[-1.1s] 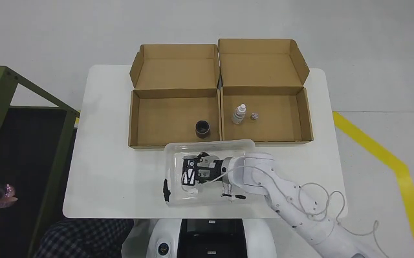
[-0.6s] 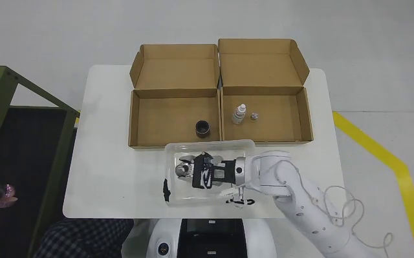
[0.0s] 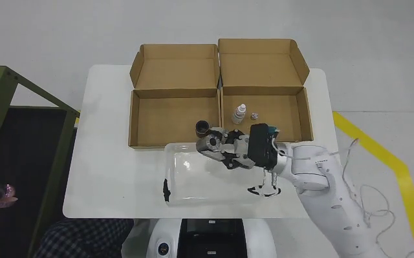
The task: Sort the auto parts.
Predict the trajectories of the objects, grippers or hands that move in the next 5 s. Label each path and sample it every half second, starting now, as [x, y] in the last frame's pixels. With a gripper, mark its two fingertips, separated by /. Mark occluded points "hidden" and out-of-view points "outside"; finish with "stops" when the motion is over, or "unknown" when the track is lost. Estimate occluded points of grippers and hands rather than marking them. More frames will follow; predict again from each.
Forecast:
silver metal cylindrical part: [208, 144] [221, 134] [231, 126] [231, 126] [228, 119] [219, 106] [211, 99] hidden hidden hidden hidden
robot's right gripper: [202, 151]/[205, 136] [217, 140]/[220, 125] [227, 132]/[229, 119] [227, 132]/[229, 118] [226, 125]/[229, 114] [211, 109]/[217, 101] [205, 99]/[212, 93] [198, 99]/[206, 93] [195, 104]/[203, 98] [194, 106]/[202, 100] [193, 108]/[201, 102]

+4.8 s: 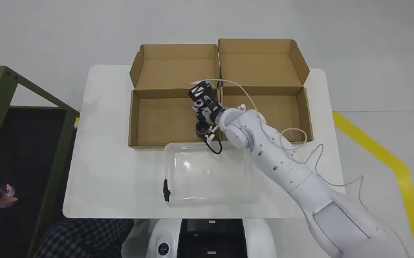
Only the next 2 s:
robot's right gripper: [194, 107]/[201, 101] [190, 110]/[202, 101] [182, 103]/[196, 91] [192, 110]/[210, 88] [227, 127]/[263, 94]

